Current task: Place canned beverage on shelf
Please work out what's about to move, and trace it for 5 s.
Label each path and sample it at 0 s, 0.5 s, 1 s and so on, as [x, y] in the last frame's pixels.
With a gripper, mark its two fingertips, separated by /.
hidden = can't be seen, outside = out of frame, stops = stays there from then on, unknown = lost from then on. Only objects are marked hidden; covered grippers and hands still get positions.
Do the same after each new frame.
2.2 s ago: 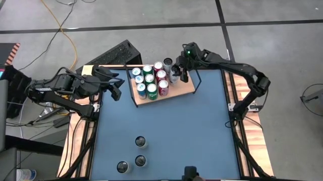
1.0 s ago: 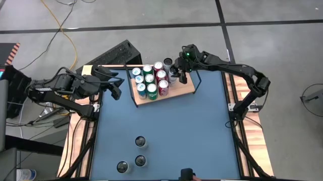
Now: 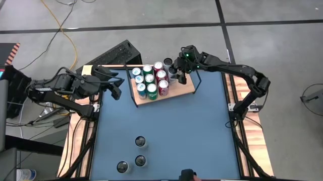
robot's left gripper: [119, 73]/[125, 79] [119, 73]/[125, 79] [119, 72]/[124, 78] [118, 72]/[124, 77] [121, 76]/[126, 82] [130, 88]/[133, 95] [137, 109]/[136, 117] [134, 118]/[132, 126] [134, 120]/[133, 129] [131, 116]/[131, 125] [128, 121]/[127, 131]
robot's right gripper: [171, 77]/[171, 67] [172, 73]/[174, 62] [179, 78]/[179, 76] [175, 78]/[175, 77] [178, 75]/[178, 75] [178, 83]/[179, 81] [174, 106]/[174, 103] [163, 128]/[163, 119] [152, 151]/[148, 141] [150, 173]/[146, 162] [148, 165]/[149, 155]

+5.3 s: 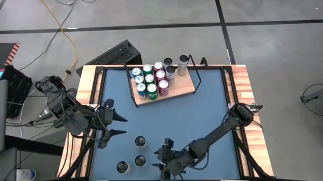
silver can with black lid: [141, 161] [141, 161] [141, 161] [141, 160] [140, 159] [140, 159] [140, 159] [140, 159] [141, 157] [150, 148] [169, 129]
robot's right gripper: [152, 164]/[154, 154] [149, 164]/[150, 152] [143, 169]/[142, 154] [142, 170]/[140, 156] [140, 169]/[137, 154] [137, 171]/[134, 156] [137, 169]/[135, 155] [138, 168]/[135, 154] [137, 163]/[137, 154] [146, 161]/[147, 151] [169, 139]/[170, 129]

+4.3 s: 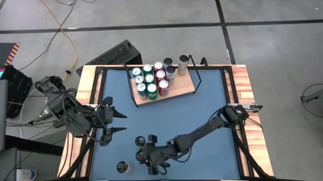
silver can with black lid: [142, 156] [160, 138] [179, 120] [183, 93] [179, 89] [178, 88] [176, 86] stops
robot's left gripper: [128, 118]/[127, 128] [127, 120]/[126, 130] [126, 122]/[123, 133] [135, 98]/[135, 109] [139, 82]/[140, 92] [139, 76]/[142, 85] stops
robot's right gripper: [139, 161]/[140, 152] [159, 156]/[159, 146] [176, 122]/[177, 114] [184, 93]/[182, 86] [180, 89]/[178, 83] [177, 87]/[175, 81] [177, 85]/[175, 79] stops

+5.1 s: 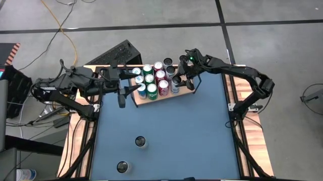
robot's left gripper: [139, 75]/[141, 84] [138, 74]/[141, 83] [138, 75]/[141, 84] [136, 72]/[140, 81] [136, 72]/[140, 81] [136, 73]/[140, 81] [136, 73]/[139, 81] [142, 82]/[144, 90] [140, 91]/[140, 100] [134, 107]/[133, 116] [130, 113]/[128, 123]
robot's right gripper: [175, 86]/[174, 78] [177, 89]/[176, 78] [183, 88]/[182, 78] [181, 85]/[181, 85] [180, 81]/[180, 80] [177, 90]/[177, 90] [178, 86]/[178, 86] [180, 93]/[180, 93] [169, 112]/[167, 102] [148, 135]/[147, 123] [138, 146]/[136, 132]

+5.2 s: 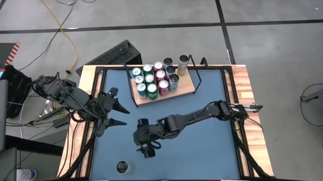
silver can with black lid: [141, 142] [141, 142] [141, 142] [141, 141] [143, 139] [156, 126] [178, 91] [185, 76] [184, 74] [185, 76] [185, 77]
robot's left gripper: [130, 114]/[127, 123] [130, 114]/[127, 123] [130, 113]/[127, 123] [130, 113]/[127, 123] [130, 113]/[127, 123] [130, 113]/[127, 123] [130, 112]/[127, 122] [131, 102]/[131, 112] [130, 94]/[132, 104] [130, 89]/[132, 99] [130, 86]/[133, 95]
robot's right gripper: [137, 149]/[135, 134] [139, 150]/[137, 134] [138, 149]/[137, 134] [141, 146]/[141, 135] [141, 144]/[141, 136] [157, 130]/[156, 122] [182, 90]/[183, 82] [188, 73]/[189, 66] [186, 73]/[185, 66] [187, 78]/[186, 72] [186, 77]/[185, 71]

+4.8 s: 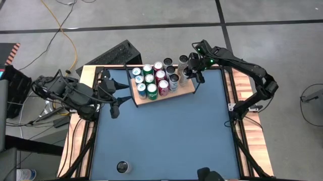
robot's left gripper: [130, 87]/[133, 96] [130, 86]/[133, 95] [130, 86]/[133, 95] [130, 86]/[133, 95] [130, 86]/[133, 95] [131, 87]/[133, 96] [131, 88]/[133, 97] [132, 124]/[131, 133] [121, 153]/[120, 162] [119, 162]/[118, 172] [126, 160]/[124, 170]
robot's right gripper: [186, 77]/[185, 71] [185, 78]/[184, 71] [186, 76]/[185, 67] [189, 73]/[189, 65] [188, 77]/[188, 69] [187, 81]/[187, 74] [189, 82]/[190, 74] [190, 84]/[191, 76] [188, 95]/[189, 87] [186, 101]/[187, 93] [186, 101]/[187, 93]

